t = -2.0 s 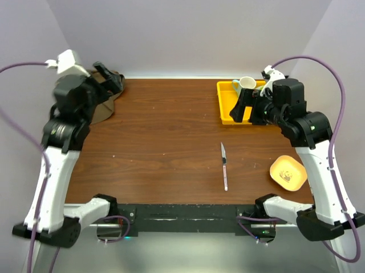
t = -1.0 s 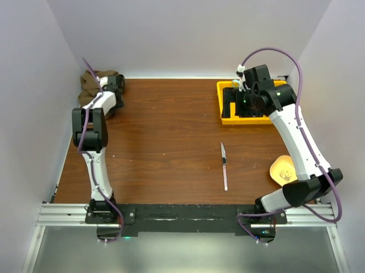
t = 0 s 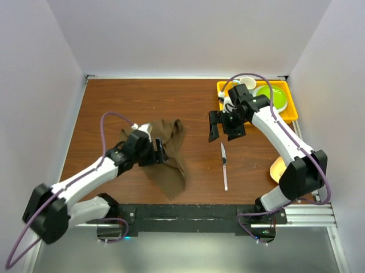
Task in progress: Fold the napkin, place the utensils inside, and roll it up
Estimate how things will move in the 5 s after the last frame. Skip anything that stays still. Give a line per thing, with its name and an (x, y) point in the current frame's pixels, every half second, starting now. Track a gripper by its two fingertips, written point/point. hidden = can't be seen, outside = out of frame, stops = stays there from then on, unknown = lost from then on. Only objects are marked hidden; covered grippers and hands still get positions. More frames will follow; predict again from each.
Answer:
brown cloth napkin: (161, 155) (167, 163) (167, 163) (166, 158) (165, 121) (168, 95) (174, 135) (177, 162) (168, 155) (152, 143) (150, 142)
robot's left gripper: (154, 160)/(168, 158) (169, 132)/(182, 134) (171, 133)/(182, 138) (179, 137)/(179, 137) (146, 74)/(146, 74) (143, 105)/(143, 105) (121, 121)/(139, 122) (139, 133)/(143, 132) (126, 134)/(126, 134) (109, 117)/(115, 115) (107, 154)/(114, 150)
robot's right gripper: (210, 141)/(227, 140) (199, 156)/(213, 155) (191, 146)/(199, 146) (188, 143)/(190, 143) (176, 73)/(176, 73) (183, 119)/(183, 119) (194, 173)/(209, 169) (192, 136)/(205, 136) (190, 133)/(202, 133) (187, 132)/(202, 130) (186, 152)/(201, 149)

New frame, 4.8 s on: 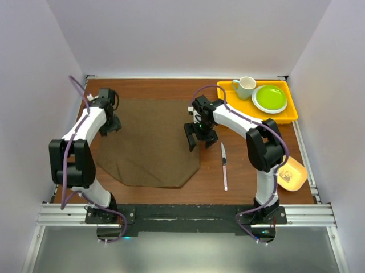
brown cloth napkin: (150, 142) (150, 142) (149, 143) (148, 144) (147, 145) (147, 145) (147, 145) (147, 145) (148, 147) (148, 144) (149, 135)
robot's left gripper: (107, 135)/(115, 131) (110, 171)/(116, 166) (104, 174)/(104, 174) (94, 181)/(104, 166) (130, 157)/(139, 151) (132, 154)/(141, 148) (135, 157)/(144, 151) (136, 157)/(145, 151) (127, 153)/(137, 147) (130, 149)/(137, 145) (127, 140)/(138, 134)
robot's right gripper: (191, 150)/(206, 148) (185, 153)/(199, 150) (186, 153)/(200, 150) (190, 168)/(206, 166) (180, 169)/(192, 167) (184, 176)/(191, 177) (184, 172)/(198, 172) (177, 187)/(185, 187) (185, 167)/(199, 163) (176, 147)/(188, 143) (179, 131)/(194, 127)

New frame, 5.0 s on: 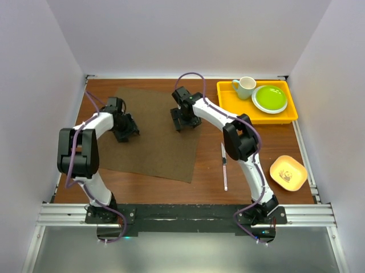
brown cloth napkin: (149, 135) (149, 135) (149, 135) (149, 135) (149, 135) (148, 135) (148, 135) (147, 135) (145, 137) (148, 136) (157, 130)
robot's left gripper: (128, 140)/(138, 134) (87, 160)/(96, 149) (83, 168)/(89, 161) (86, 168)/(91, 162) (86, 166)/(89, 162) (86, 163)/(86, 163) (84, 171)/(89, 165) (88, 170)/(92, 165) (88, 166)/(88, 166) (92, 153)/(92, 153) (141, 114)/(141, 114)
robot's right gripper: (179, 131)/(193, 127) (173, 142)/(189, 134) (170, 147)/(185, 140) (170, 145)/(186, 139) (172, 146)/(188, 140) (174, 147)/(190, 141) (175, 148)/(190, 141) (175, 148)/(191, 141) (176, 149)/(191, 142) (179, 149)/(194, 142) (204, 127)/(221, 125)

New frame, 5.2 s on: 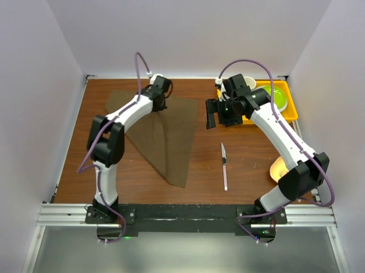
brown cloth napkin: (160, 127) (164, 126) (165, 125) stops
robot's left gripper: (157, 107)/(157, 107) (177, 102)/(177, 102) (186, 100)/(186, 100) (187, 100)/(187, 100) (189, 101)/(189, 101) (190, 98)/(190, 98) (190, 100)/(190, 100) (192, 101)/(192, 101) stops
robot's right gripper: (207, 128)/(225, 125) (214, 126)/(233, 125) (216, 126)/(234, 125) (215, 127)/(234, 126) (216, 127)/(234, 126) (216, 127)/(234, 126) (217, 128)/(235, 127) stops

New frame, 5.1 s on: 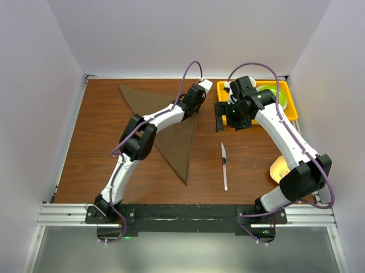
robot's left gripper: (194, 103)/(194, 103) (195, 102)/(195, 102) (197, 101)/(197, 101) (186, 94)/(198, 97) (140, 103)/(150, 101) (146, 118)/(156, 117) (145, 120)/(155, 119) (145, 120)/(154, 119) (145, 120)/(155, 118) stops
robot's right gripper: (217, 130)/(236, 129) (218, 130)/(236, 129) (218, 130)/(236, 129) (213, 127)/(232, 127) (195, 107)/(206, 109) (195, 106)/(203, 107) (195, 107)/(203, 107) (200, 105)/(202, 105) (201, 102)/(201, 102) (200, 99)/(200, 99) (197, 98)/(202, 98)

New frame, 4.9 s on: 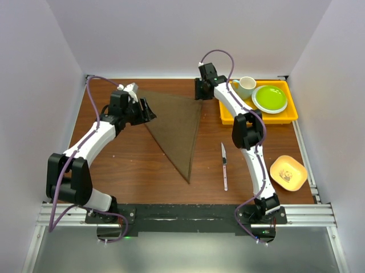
robot's left gripper: (146, 119)/(155, 116) (146, 118)/(155, 116) (146, 118)/(156, 116) (141, 115)/(153, 112) (140, 109)/(153, 105) (141, 108)/(153, 104) (141, 108)/(153, 104) (141, 108)/(154, 104) (143, 111)/(156, 107) (141, 113)/(148, 108) (138, 91)/(140, 88)
robot's right gripper: (197, 99)/(203, 99) (197, 102)/(201, 101) (199, 102)/(199, 102) (195, 98)/(196, 98) (194, 98)/(200, 96) (194, 101)/(201, 98) (196, 102)/(198, 101) (197, 100)/(197, 100) (191, 96)/(203, 95) (184, 128)/(198, 128) (175, 154)/(179, 154)

